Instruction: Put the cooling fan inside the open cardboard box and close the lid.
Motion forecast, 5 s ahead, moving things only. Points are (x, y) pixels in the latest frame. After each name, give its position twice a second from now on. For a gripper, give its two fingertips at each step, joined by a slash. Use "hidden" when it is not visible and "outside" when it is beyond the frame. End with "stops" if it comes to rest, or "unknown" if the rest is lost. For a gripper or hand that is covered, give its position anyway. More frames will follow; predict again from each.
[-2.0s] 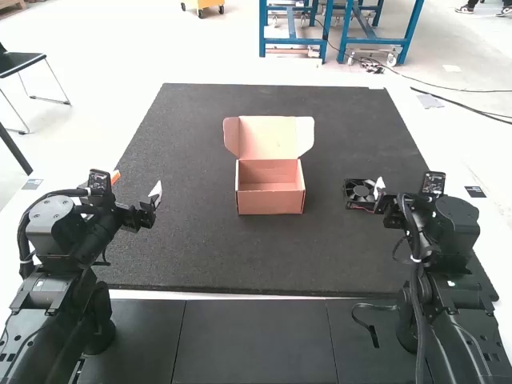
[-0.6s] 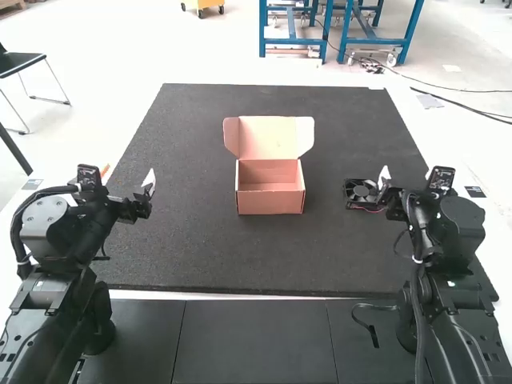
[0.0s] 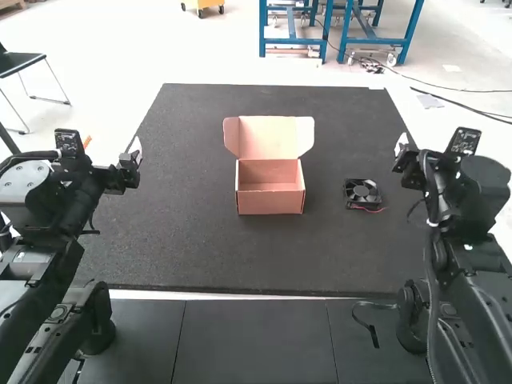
robot's left gripper: (91, 143)/(136, 144) (97, 100)/(141, 99) (184, 121)/(216, 128) (183, 149)/(215, 159) (175, 147)/(207, 158) (170, 145)/(202, 157) (170, 145)/(202, 157) (170, 145)/(202, 158) (177, 141)/(209, 155) stops
robot's right gripper: (405, 141)/(449, 148) (408, 114)/(452, 123) (394, 139)/(435, 144) (382, 161)/(419, 164) (390, 166)/(423, 171) (386, 181)/(417, 183) (381, 186)/(410, 188) (374, 187)/(403, 189) (374, 191)/(403, 193) (376, 192)/(404, 193) (376, 193)/(396, 194)

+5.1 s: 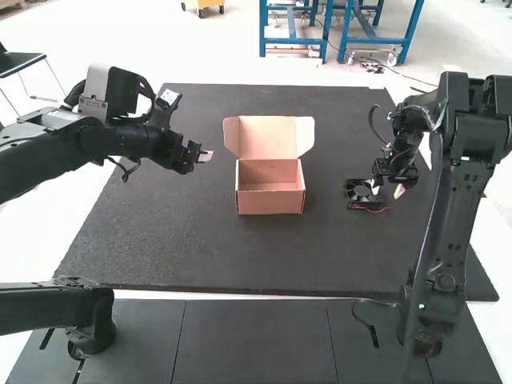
black cooling fan: (364, 194) (363, 194) (358, 184) (361, 158) (342, 176) (303, 185) (281, 191) (278, 191) (276, 179) (274, 169) (272, 168)
robot's left gripper: (177, 141)/(208, 155) (177, 139)/(208, 153) (177, 137)/(208, 151) (178, 140)/(209, 154) (177, 147)/(208, 160) (177, 145)/(209, 159) (177, 145)/(209, 158) (176, 146)/(208, 160) (174, 151)/(206, 164) stops
robot's right gripper: (375, 194)/(395, 195) (377, 194)/(377, 194) (373, 185)/(373, 185) (377, 162)/(377, 162) (362, 179)/(362, 179) (313, 185)/(313, 185) (302, 196)/(302, 196) (290, 184)/(290, 184) (286, 177)/(286, 177) (292, 170)/(292, 170) (288, 166)/(288, 166)

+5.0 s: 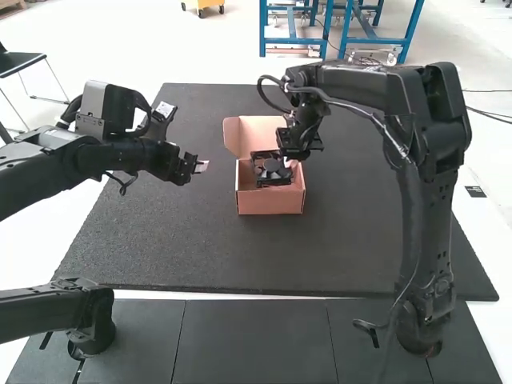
black cooling fan: (272, 168) (270, 171) (269, 173) (267, 181) (266, 187) stops
robot's left gripper: (172, 150)/(204, 164) (172, 151)/(204, 165) (171, 150)/(203, 164) (171, 149)/(203, 163) (172, 146)/(205, 159) (175, 133)/(209, 143) (178, 133)/(212, 139) (184, 132)/(217, 136) (175, 133)/(208, 134) (180, 137)/(212, 139) (188, 134)/(219, 135)
robot's right gripper: (288, 166)/(288, 166) (287, 169)/(287, 169) (284, 169)/(284, 169) (282, 171)/(291, 171) (273, 156)/(293, 155) (285, 122)/(306, 118) (299, 122)/(321, 117) (312, 131)/(333, 127) (309, 143)/(330, 140) (308, 136)/(329, 133) (305, 134)/(326, 132)

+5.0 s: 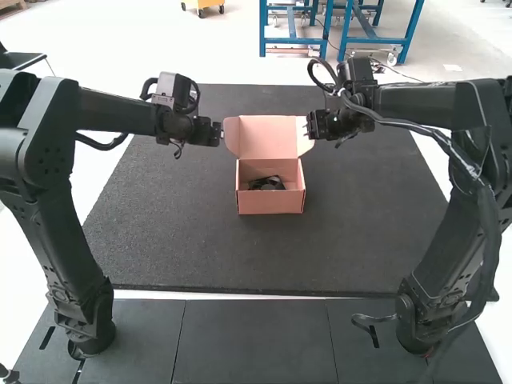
robot's left gripper: (188, 134)/(219, 135) (207, 132)/(237, 134) (207, 132)/(237, 134) (207, 134)/(236, 136) (206, 135)/(236, 137) (206, 135)/(236, 137) (206, 136)/(236, 138) (205, 132)/(236, 134) (210, 130)/(241, 133) (176, 105)/(210, 103) (177, 126)/(211, 126)
robot's right gripper: (305, 134)/(326, 132) (308, 134)/(327, 133) (310, 131)/(322, 130) (310, 127)/(319, 127) (313, 127)/(314, 127) (311, 126)/(311, 126) (303, 129)/(303, 129) (304, 136)/(304, 136) (306, 142)/(306, 142) (304, 140)/(304, 140) (301, 148)/(301, 148)

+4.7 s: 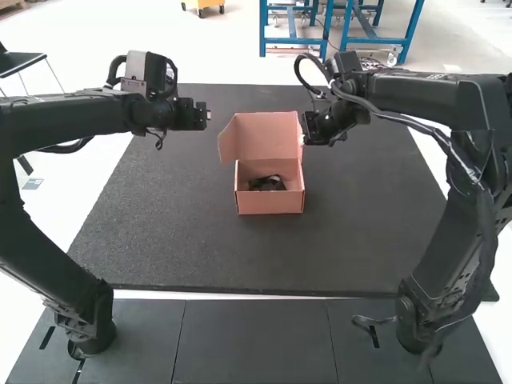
pink cardboard box with lid: (267, 163) (268, 164) (269, 164) (270, 165) (270, 167) (270, 168) (271, 172) stops
robot's left gripper: (171, 119)/(205, 117) (178, 125)/(211, 125) (183, 135)/(215, 135) (202, 137)/(234, 138) (203, 140)/(235, 141) (202, 147)/(233, 149) (199, 151)/(231, 153) (189, 154)/(221, 156) (184, 126)/(217, 126) (204, 120)/(236, 121) (213, 121)/(245, 124)
robot's right gripper: (302, 143)/(302, 143) (301, 148)/(301, 148) (301, 148)/(301, 148) (301, 148)/(301, 148) (302, 156)/(302, 156) (304, 162)/(304, 162) (306, 174)/(306, 174) (306, 178)/(306, 178) (293, 166)/(317, 165) (289, 137)/(314, 132) (297, 143)/(323, 136)

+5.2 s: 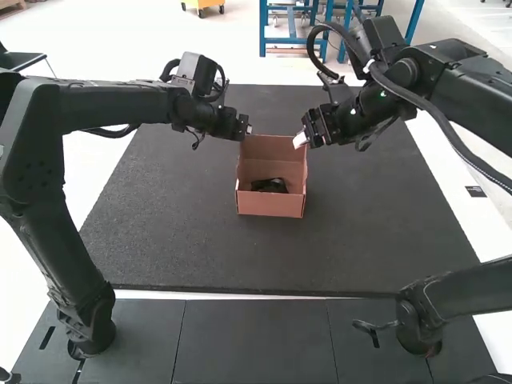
pink cardboard box with lid: (271, 176) (270, 182) (270, 188) stops
robot's left gripper: (215, 127)/(246, 130) (215, 139)/(246, 144) (221, 157)/(250, 164) (222, 173)/(251, 181) (224, 179)/(252, 186) (209, 149)/(240, 154) (182, 135)/(216, 141) (129, 146)/(165, 150) (121, 156)/(158, 161) (115, 163)/(154, 170) (116, 182)/(153, 183)
robot's right gripper: (298, 145)/(325, 138) (298, 145)/(325, 138) (298, 143)/(324, 136) (298, 143)/(324, 136) (298, 147)/(324, 141) (297, 148)/(323, 141) (314, 118)/(346, 115) (343, 130)/(380, 128) (367, 147)/(405, 148) (368, 167)/(406, 168) (371, 182)/(409, 184)

